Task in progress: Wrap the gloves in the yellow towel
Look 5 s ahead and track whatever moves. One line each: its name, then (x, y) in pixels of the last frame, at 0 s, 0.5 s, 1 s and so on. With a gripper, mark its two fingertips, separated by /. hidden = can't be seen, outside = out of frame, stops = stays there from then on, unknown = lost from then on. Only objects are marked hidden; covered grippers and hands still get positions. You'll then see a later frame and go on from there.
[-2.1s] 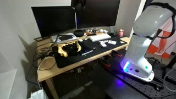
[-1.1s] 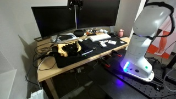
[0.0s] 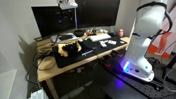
gripper: (70, 22)/(62, 24) (70, 24)/(62, 27) (70, 28)/(62, 30) (68, 36)/(60, 38) (67, 40)/(59, 42) (64, 41)/(56, 44) (63, 43)/(55, 46) (63, 45)/(56, 48) (59, 47)/(57, 48) (58, 47)/(57, 47) (60, 43)/(60, 43)

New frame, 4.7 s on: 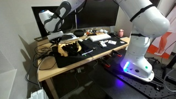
yellow towel: (68, 49) (69, 48) (70, 47) (71, 46) (73, 45) (75, 44) (76, 44) (76, 44) (76, 45) (76, 45) (75, 45)
black gloves: (71, 49) (71, 49) (72, 49) (73, 49) (74, 49) (74, 49) (75, 49) (75, 49) (76, 49) (75, 49) (74, 49)
gripper: (58, 45)/(58, 45) (62, 40)/(62, 40) (69, 37)/(69, 38) (73, 37)/(72, 37) (78, 36)/(78, 36) (82, 36)/(82, 36) (85, 36)/(85, 36) (85, 37)/(85, 37) (86, 43)/(85, 43) (84, 42)/(84, 42) (86, 36)/(82, 38)

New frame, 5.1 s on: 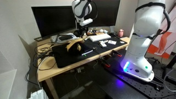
gripper: (87, 35)/(82, 38) (87, 34)/(82, 37) (80, 35)/(75, 38) (73, 35)/(66, 38) (69, 36)/(61, 39) (70, 37)/(61, 40) (72, 38)/(65, 42) (73, 41)/(66, 46) (74, 42)/(68, 46) (74, 43)/(70, 45) (72, 44)/(72, 44)

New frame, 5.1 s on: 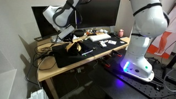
black gloves: (74, 49) (76, 48) (76, 48) (77, 48) stops
gripper: (72, 43)/(72, 43) (77, 38)/(77, 38) (81, 40)/(81, 40) (83, 43)/(83, 43) (84, 43)/(83, 43) (83, 38)/(80, 42) (80, 37)/(74, 42) (78, 39)/(72, 44) (78, 40)/(74, 44) (76, 42)/(75, 43) (79, 41)/(78, 41)

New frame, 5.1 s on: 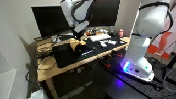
yellow towel: (77, 45) (77, 45) (77, 45) (76, 47) (76, 48) stops
gripper: (80, 41)/(80, 41) (81, 41)/(81, 41) (80, 42)/(80, 43) (79, 49)/(79, 49) (82, 53)/(82, 53) (82, 54)/(82, 54) (83, 54)/(82, 55) (85, 52)/(80, 56) (84, 50)/(78, 55) (84, 50)/(77, 54) (83, 48)/(77, 52)

